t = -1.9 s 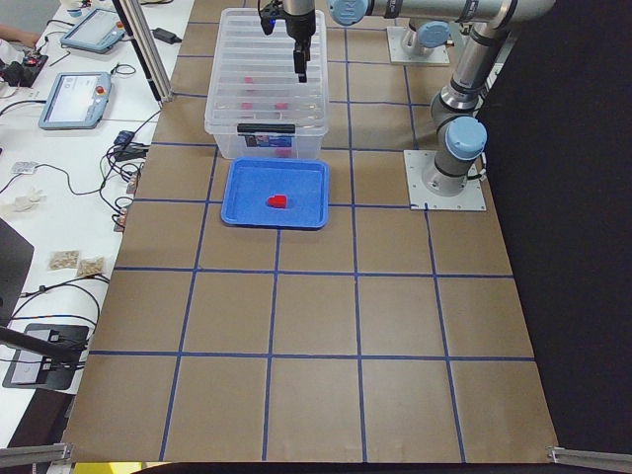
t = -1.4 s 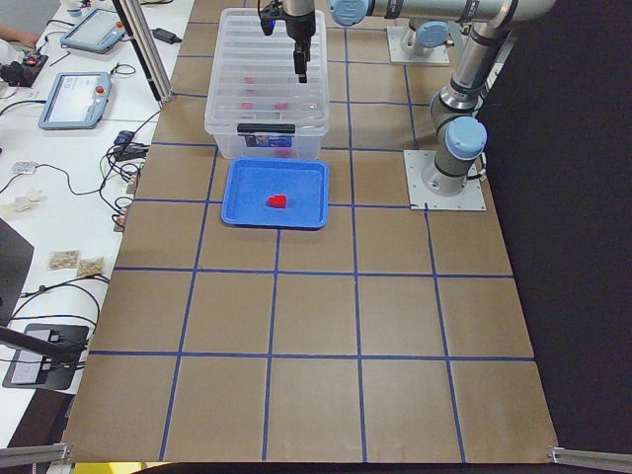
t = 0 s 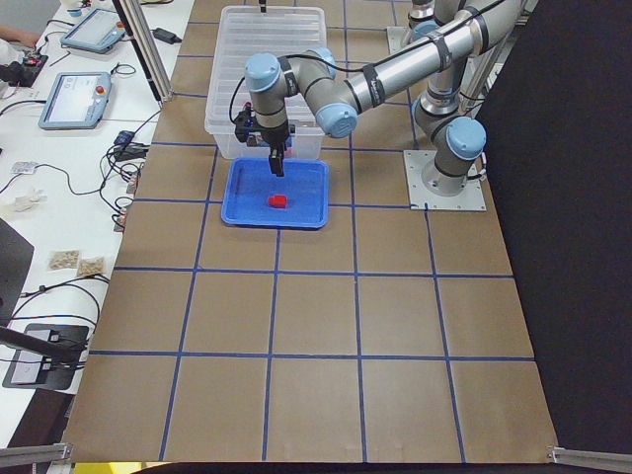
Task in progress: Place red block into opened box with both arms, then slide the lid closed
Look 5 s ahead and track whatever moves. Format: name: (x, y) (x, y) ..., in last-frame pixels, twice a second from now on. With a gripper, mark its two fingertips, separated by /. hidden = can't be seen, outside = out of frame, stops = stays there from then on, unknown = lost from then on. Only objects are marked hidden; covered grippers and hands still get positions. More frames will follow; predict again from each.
red block: (278, 201) (278, 201) (278, 201) (278, 202) (277, 204) (274, 203) (265, 166) (256, 128) (257, 106) (268, 100) (276, 103)
clear ribbed box lid: (268, 63) (268, 54) (269, 45) (270, 37) (272, 29) stops
robot's left gripper: (282, 175)/(284, 151) (281, 199)/(284, 175) (279, 212)/(283, 189) (279, 217)/(283, 195) (281, 214)/(283, 201) (277, 209)/(278, 202) (260, 190)/(261, 184) (252, 139)/(255, 132) (260, 99)/(262, 93) (274, 95)/(275, 89) (283, 113)/(284, 107)
robot's right gripper: (264, 13)/(264, 1) (264, 7)/outside (264, 0)/outside outside outside outside outside outside outside outside outside

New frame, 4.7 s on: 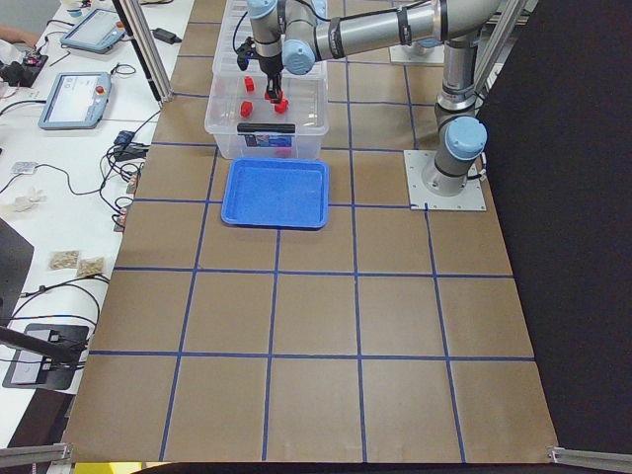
red block: (274, 97) (278, 107) (282, 118) (284, 123) hidden hidden hidden hidden hidden hidden hidden
robot's left gripper: (278, 104)/(279, 98) (286, 119)/(287, 113) (287, 128)/(288, 122) (291, 133)/(292, 128) (293, 136)/(293, 130) (290, 139)/(292, 123) (279, 123)/(282, 104) (274, 96)/(278, 75) (280, 90)/(283, 68) (291, 89)/(292, 68) (293, 89)/(295, 68)

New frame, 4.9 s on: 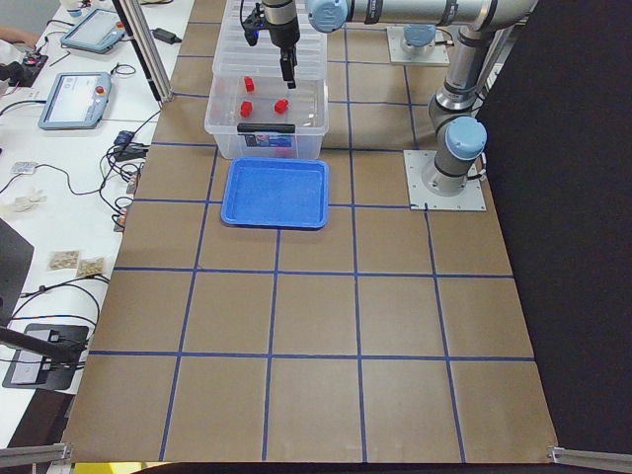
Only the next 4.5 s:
clear ribbed box lid: (272, 25) (272, 25) (272, 25) (271, 35) (270, 49) (269, 63) stops
robot's right gripper: outside outside outside outside outside (270, 7)/outside (268, 2)/outside outside outside outside

